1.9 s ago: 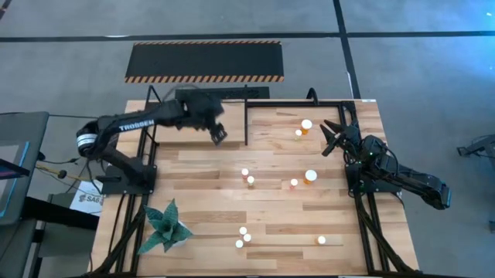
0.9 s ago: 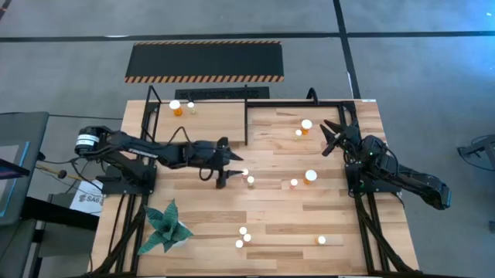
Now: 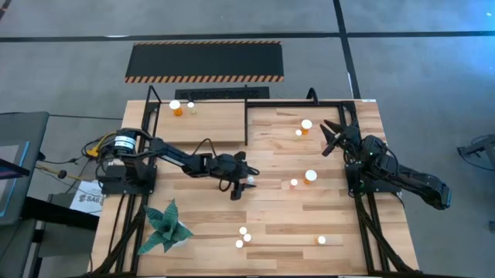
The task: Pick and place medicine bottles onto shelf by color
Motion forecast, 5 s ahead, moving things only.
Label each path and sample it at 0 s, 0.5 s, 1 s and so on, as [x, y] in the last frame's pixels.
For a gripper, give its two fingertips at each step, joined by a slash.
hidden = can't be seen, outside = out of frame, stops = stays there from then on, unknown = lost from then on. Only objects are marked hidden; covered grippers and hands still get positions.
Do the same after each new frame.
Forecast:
small green medicine bottle: [251, 182] [251, 182] [251, 182] [251, 182] [251, 182] [251, 182] [251, 182] [253, 181] [256, 180] [247, 167] [220, 136]
robot's left gripper: [256, 176]/[256, 186] [255, 175]/[255, 185] [253, 173]/[253, 183] [253, 174]/[253, 184] [253, 174]/[253, 184] [253, 175]/[253, 185] [253, 176]/[254, 186] [253, 178]/[253, 183] [258, 179]/[258, 185] [256, 162]/[257, 168] [217, 125]/[220, 129]

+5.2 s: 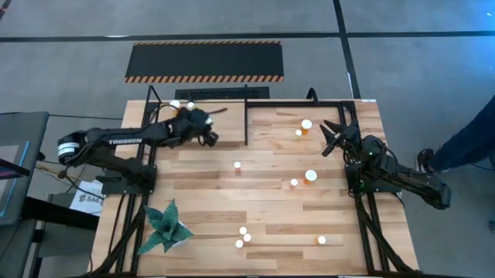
small green medicine bottle: [209, 124] [192, 115] hidden hidden hidden hidden hidden hidden [191, 119] stops
robot's left gripper: [204, 118]/[208, 121] [192, 116]/[197, 117] [189, 115]/[194, 116] [188, 114]/[193, 115] [191, 113]/[196, 114] [190, 114]/[195, 115] [189, 118]/[195, 119] [188, 113]/[197, 115] [192, 110]/[201, 113] [218, 135]/[223, 143] [239, 175]/[240, 186]

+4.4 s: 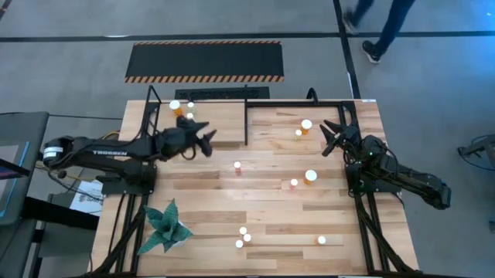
robot's left gripper: [213, 127]/[219, 134] [236, 167]/[238, 178] [248, 200]/[248, 212] [243, 222]/[241, 234] [240, 222]/[235, 234] [246, 213]/[240, 227] [244, 220]/[236, 234] [249, 223]/[241, 236] [249, 226]/[241, 238] [249, 226]/[242, 236] [247, 229]/[244, 233]

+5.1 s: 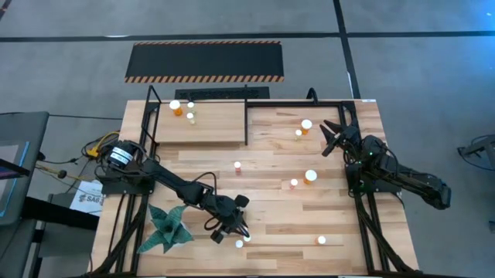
small orange medicine bottle: [244, 231] [246, 222] [245, 192] [234, 162] [224, 139] [217, 123] [211, 110] hidden hidden hidden hidden
robot's left gripper: [247, 229]/[244, 233] [249, 217]/[247, 222] [246, 186]/[244, 191] [236, 155]/[236, 160] [220, 129]/[223, 133] [208, 111]/[212, 113] [207, 107]/[211, 108] stops

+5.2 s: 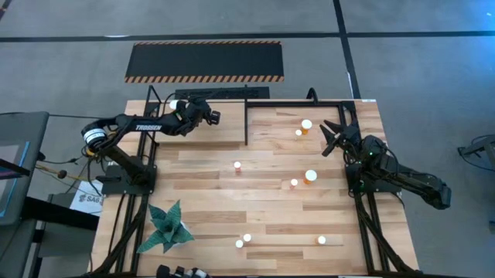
robot's left gripper: [203, 105]/[208, 107] [203, 106]/[207, 107] [203, 105]/[207, 107] [202, 105]/[208, 107] [203, 102]/[211, 104] [207, 97]/[215, 102] [228, 126]/[234, 134] [237, 160]/[239, 170] [240, 160]/[243, 171] [234, 157]/[239, 167] [239, 160]/[243, 171]

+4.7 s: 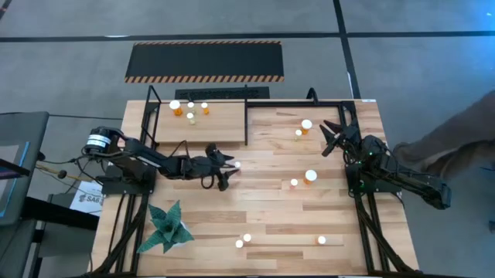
small red medicine bottle: [237, 168] [237, 168] [238, 167] [238, 166] [233, 144] [228, 125] [224, 120] [221, 114] [220, 111] stops
robot's left gripper: [235, 159]/[239, 170] [239, 161]/[244, 172] [239, 163]/[242, 168] [241, 161]/[243, 165] [233, 135]/[236, 139] [224, 119]/[228, 121] [219, 110]/[223, 112] [220, 109]/[224, 110] [224, 106]/[228, 108] [221, 106]/[227, 108] [218, 106]/[223, 107]

